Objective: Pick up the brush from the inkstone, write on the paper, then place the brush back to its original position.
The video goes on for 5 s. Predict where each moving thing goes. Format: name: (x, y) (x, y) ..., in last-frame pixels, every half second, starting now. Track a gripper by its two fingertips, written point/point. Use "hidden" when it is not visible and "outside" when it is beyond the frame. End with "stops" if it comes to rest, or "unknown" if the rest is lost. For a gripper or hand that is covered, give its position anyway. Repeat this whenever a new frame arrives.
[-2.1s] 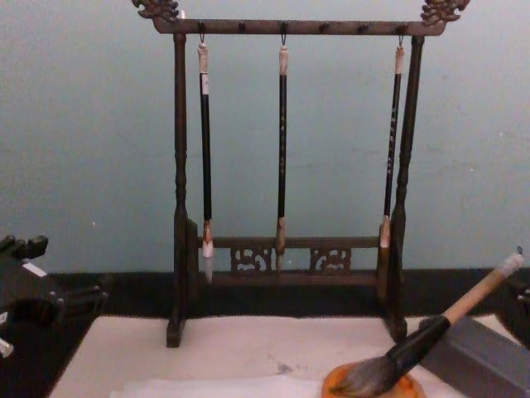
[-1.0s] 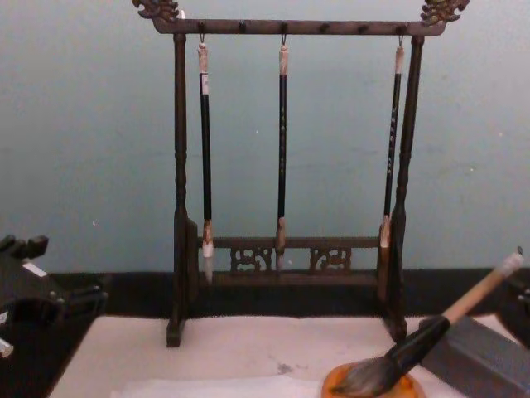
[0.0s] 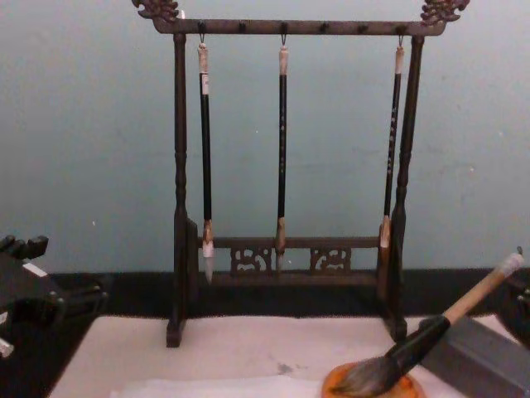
right gripper: (511, 288)/(522, 282) (511, 283)/(523, 277) (511, 278)/(524, 272) (511, 274)/(525, 269) outside outside outside outside (507, 284)/(485, 237) (489, 286)/(462, 241) (489, 286)/(463, 240)

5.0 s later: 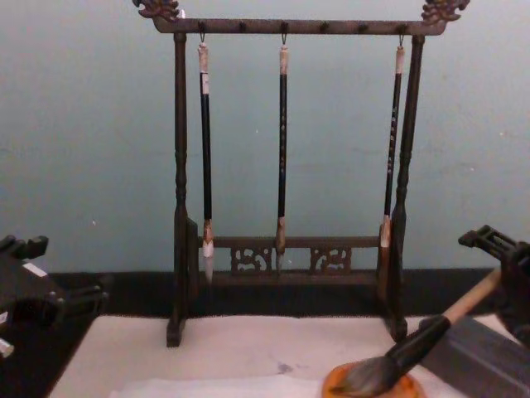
large calligraphy brush with wooden handle: (429, 331) (429, 331) (429, 331) (427, 313) (421, 267) (404, 238) (389, 242) (375, 254) (361, 265) (349, 271) (313, 292)
right gripper: (489, 286)/(463, 240) (485, 281)/(465, 248) (480, 276)/(469, 258) (474, 256)/(468, 244) (466, 209)/(460, 195) (435, 159)/(430, 145) (399, 143)/(399, 130) (363, 135)/(369, 125) (326, 128)/(338, 120) (310, 130)/(323, 121) (265, 155)/(279, 144)

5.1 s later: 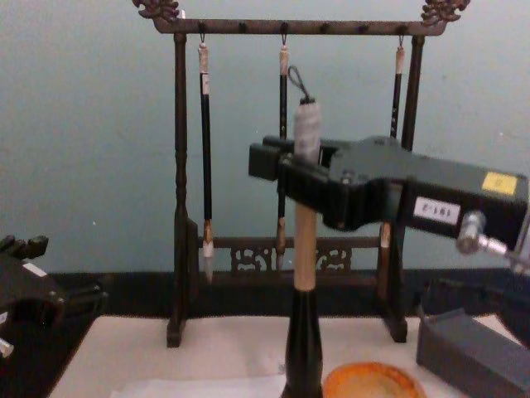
large calligraphy brush with wooden handle: (305, 297) (322, 327) (342, 334) (347, 317) (297, 310) (277, 327) (296, 357) (333, 338) (332, 317) (332, 296) (331, 284)
right gripper: (254, 161)/(268, 149) (278, 204)/(291, 191) (302, 219)/(314, 205) (307, 199)/(320, 186) (260, 174)/(275, 161) (240, 187)/(255, 174) (255, 230)/(269, 216) (297, 215)/(310, 202) (299, 188)/(312, 176) (300, 161)/(314, 149) (301, 145)/(316, 133)

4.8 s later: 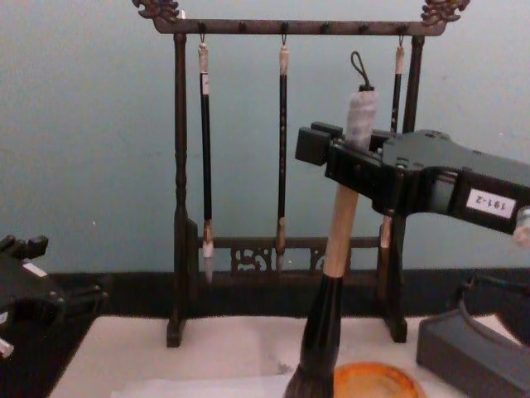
large calligraphy brush with wooden handle: (331, 284) (331, 284) (397, 208) (461, 210) (457, 273) (455, 308) (450, 322) (445, 324) (444, 326) stops
right gripper: (301, 145)/(316, 133) (301, 145)/(316, 133) (402, 64)/(408, 57) (521, 115)/(514, 99) (516, 193)/(511, 178) (509, 239)/(503, 224) (502, 258)/(496, 244) (495, 261)/(490, 247) (494, 265)/(484, 244) (495, 271)/(480, 238) (499, 275)/(477, 228)

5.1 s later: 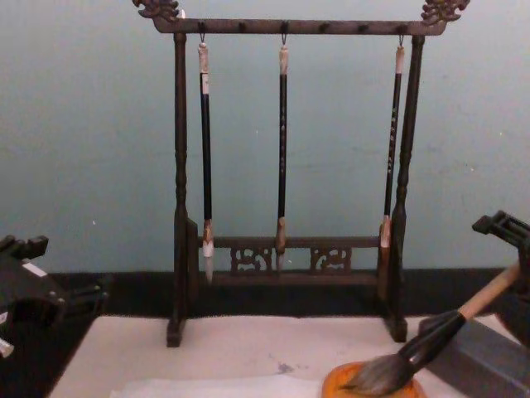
right gripper: (499, 275)/(477, 226) (524, 279)/(503, 230) (508, 163)/(528, 149) (498, 216)/(528, 196) (489, 270)/(528, 243) (487, 281)/(528, 253) stops

